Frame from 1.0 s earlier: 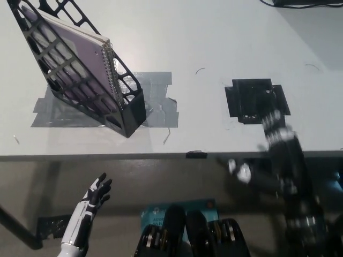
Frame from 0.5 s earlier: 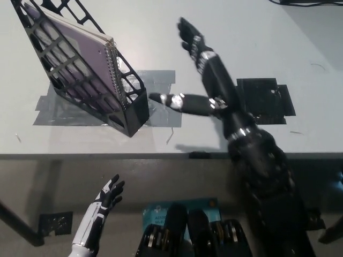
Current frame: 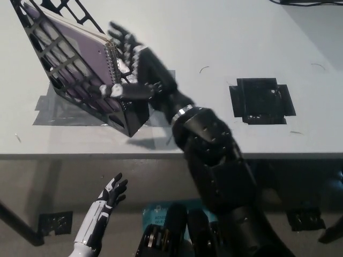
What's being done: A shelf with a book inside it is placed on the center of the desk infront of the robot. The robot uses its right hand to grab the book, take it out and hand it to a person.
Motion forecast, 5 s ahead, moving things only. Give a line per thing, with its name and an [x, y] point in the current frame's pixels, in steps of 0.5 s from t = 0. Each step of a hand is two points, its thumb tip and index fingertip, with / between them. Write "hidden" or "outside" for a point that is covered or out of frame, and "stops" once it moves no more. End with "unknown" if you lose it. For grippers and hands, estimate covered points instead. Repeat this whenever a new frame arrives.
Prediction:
purple spiral notebook: [80, 64] [76, 66] [76, 63] [76, 63] [76, 63] [75, 64] [74, 66] [77, 59] [81, 43] [80, 63] [80, 63]
left robot hand: [115, 179]/[121, 173] [116, 178]/[122, 172] [117, 176]/[123, 170] [118, 173]/[125, 167] [118, 173]/[125, 167] [119, 171]/[125, 166] [119, 169]/[125, 164] [119, 169]/[125, 164] [119, 169]/[125, 163] [119, 165]/[126, 160] [120, 161]/[126, 156]
right robot hand: [89, 89]/[111, 22] [72, 103]/[95, 43] [65, 94]/[92, 49] [64, 87]/[94, 43] [70, 90]/[100, 46] [72, 89]/[100, 51] [77, 84]/[100, 57] [83, 69]/[110, 49] [85, 40]/[114, 23] [63, 60]/[83, 2] [69, 72]/[85, 16]

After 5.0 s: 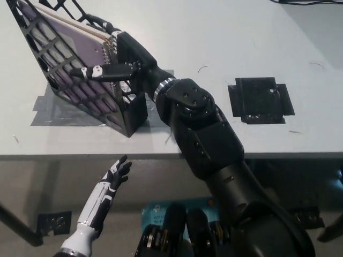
purple spiral notebook: [80, 63] [80, 63] [79, 65] [85, 63] [97, 44] [117, 10] [160, 5] [224, 32] [221, 51] [229, 33] hidden
left robot hand: [120, 161]/[126, 156] [120, 158]/[126, 153] [120, 155]/[127, 150] [120, 154]/[127, 149] [120, 154]/[127, 148] [121, 155]/[128, 150] [121, 160]/[128, 155] [118, 170]/[124, 164] stops
right robot hand: [69, 72]/[85, 16] [78, 90]/[99, 47] [81, 90]/[105, 57] [84, 83]/[113, 60] [94, 52]/[128, 39] [123, 3]/[157, 0] [188, 3]/[205, 5] [240, 21]/[244, 33] [236, 47]/[240, 53] [250, 32]/[251, 30] [273, 47]/[296, 31]

